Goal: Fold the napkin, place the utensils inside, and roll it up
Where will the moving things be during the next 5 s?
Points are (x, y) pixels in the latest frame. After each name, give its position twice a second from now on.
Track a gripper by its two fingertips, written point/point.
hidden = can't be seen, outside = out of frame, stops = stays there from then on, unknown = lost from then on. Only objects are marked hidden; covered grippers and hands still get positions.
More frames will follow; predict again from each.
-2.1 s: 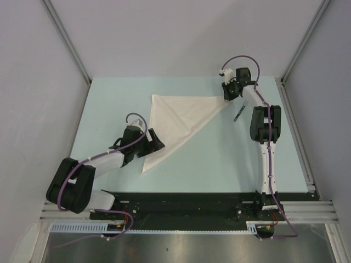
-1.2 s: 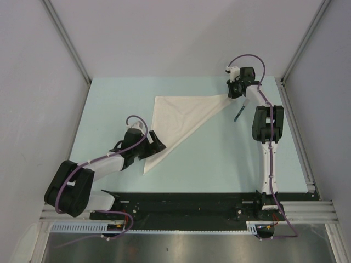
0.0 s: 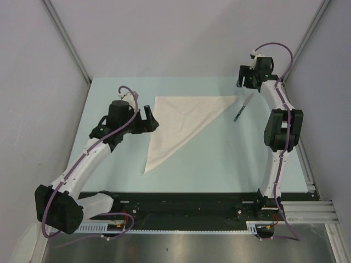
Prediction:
dark-handled knife: (244, 107) (244, 107) (244, 107) (245, 107) (243, 114) (217, 117) (196, 120) (193, 121) stops
robot's left gripper: (140, 126)/(157, 124) (121, 121)/(139, 119) (121, 124)/(139, 122) (121, 124)/(139, 122) (122, 124)/(140, 123) (128, 125)/(145, 124) (128, 125)/(145, 125) (128, 125)/(145, 124) (128, 125)/(145, 125) (129, 125)/(145, 125) (125, 125)/(143, 124)
robot's right gripper: (237, 84)/(250, 85) (242, 102)/(252, 105) (238, 109)/(247, 112) (243, 111)/(244, 112) (245, 121)/(245, 121) (205, 119)/(205, 119) (194, 122)/(194, 122) (191, 125)/(191, 125) (190, 126)/(191, 126) (185, 120)/(192, 126) (208, 105)/(216, 110)

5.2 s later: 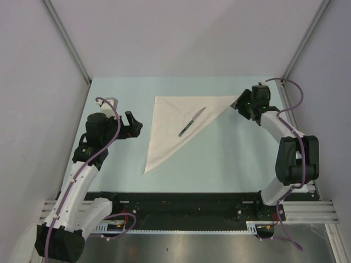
robot's right gripper: (231, 105)/(238, 111) (240, 104)/(245, 110) (239, 97)/(244, 102) (237, 96)/(243, 99) (233, 95)/(239, 98) (236, 97)/(239, 98) (236, 98)/(236, 98) (234, 94)/(234, 94) (208, 85)/(208, 85) (188, 112)/(188, 112) (185, 125)/(185, 125)

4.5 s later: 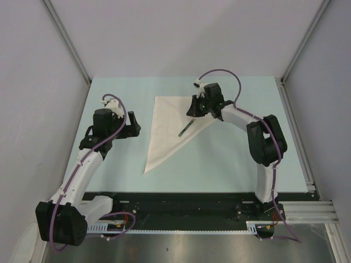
white cloth napkin: (176, 123) (176, 124) (175, 124) (175, 124) (175, 124) (175, 124) (175, 124) (175, 124) (177, 123) (178, 120) (181, 118)
robot's left gripper: (121, 129)/(139, 127) (122, 129)/(140, 127) (122, 129)/(140, 127) (110, 129)/(128, 125) (105, 129)/(124, 123) stops
robot's right gripper: (187, 114)/(187, 114) (185, 125)/(185, 125) (178, 134)/(184, 131) (158, 159)/(163, 151) (145, 177)/(148, 166) (145, 175)/(147, 166) (144, 173)/(144, 169) (143, 169)/(143, 169) (157, 140)/(157, 140) (183, 126)/(183, 126) (197, 117)/(197, 117)

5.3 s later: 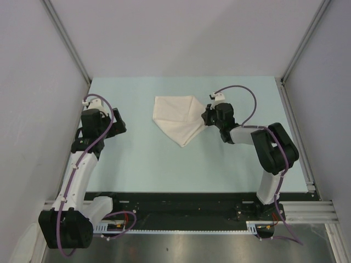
white cloth napkin: (183, 117) (183, 117) (184, 117) (184, 117) (184, 117) (184, 117) (184, 117) (185, 119) (189, 127) (192, 131) (192, 131)
robot's left gripper: (105, 129)/(123, 124) (105, 129)/(124, 124) (105, 129)/(124, 124) (105, 129)/(124, 124) (105, 129)/(124, 124) (105, 129)/(123, 124) (105, 129)/(123, 124) (112, 129)/(130, 123) (143, 148)/(155, 142) (156, 150)/(165, 147) (164, 149)/(170, 147)
robot's right gripper: (202, 115)/(202, 115) (208, 114)/(208, 114) (211, 114)/(211, 114) (212, 112)/(212, 112) (210, 109)/(220, 109) (209, 114)/(217, 115) (212, 117)/(214, 117) (212, 128)/(212, 128) (207, 151)/(207, 151) (208, 155)/(208, 155) (208, 155)/(208, 155)

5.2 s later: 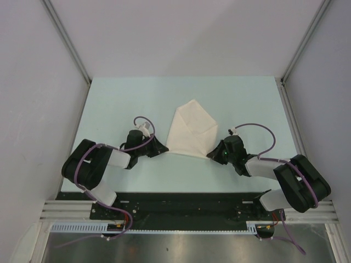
robot's left gripper: (166, 150)/(168, 149) (168, 150)/(168, 150) (168, 149)/(168, 149) (167, 148)/(167, 148) (166, 148)/(166, 148) (166, 147)/(166, 147) (163, 147)/(167, 144) (149, 146)/(159, 141) (148, 150)/(158, 147) (161, 161)/(171, 159) (168, 152)/(177, 151)
robot's right gripper: (208, 155)/(208, 155) (201, 149)/(214, 149) (172, 156)/(186, 147) (165, 156)/(177, 145) (174, 151)/(186, 144) (182, 152)/(190, 147) (185, 152)/(185, 152) (177, 155)/(177, 155) (176, 152)/(176, 152) stops

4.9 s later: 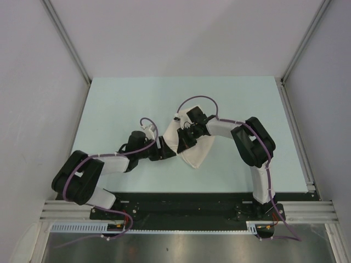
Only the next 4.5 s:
robot's left gripper: (166, 155)/(176, 154) (170, 146)/(179, 145) (171, 144)/(180, 143) (160, 139)/(170, 137) (157, 142)/(166, 140) (157, 142)/(164, 140) (161, 142)/(164, 141) (164, 138)/(164, 138) stops
robot's right gripper: (178, 152)/(178, 152) (178, 152)/(178, 152) (178, 152)/(178, 152) (178, 152)/(178, 152) (178, 152)/(178, 152) (178, 153)/(178, 153) (178, 153)/(178, 153) (177, 152)/(179, 152) (178, 153)/(187, 148) (180, 161)/(188, 150)

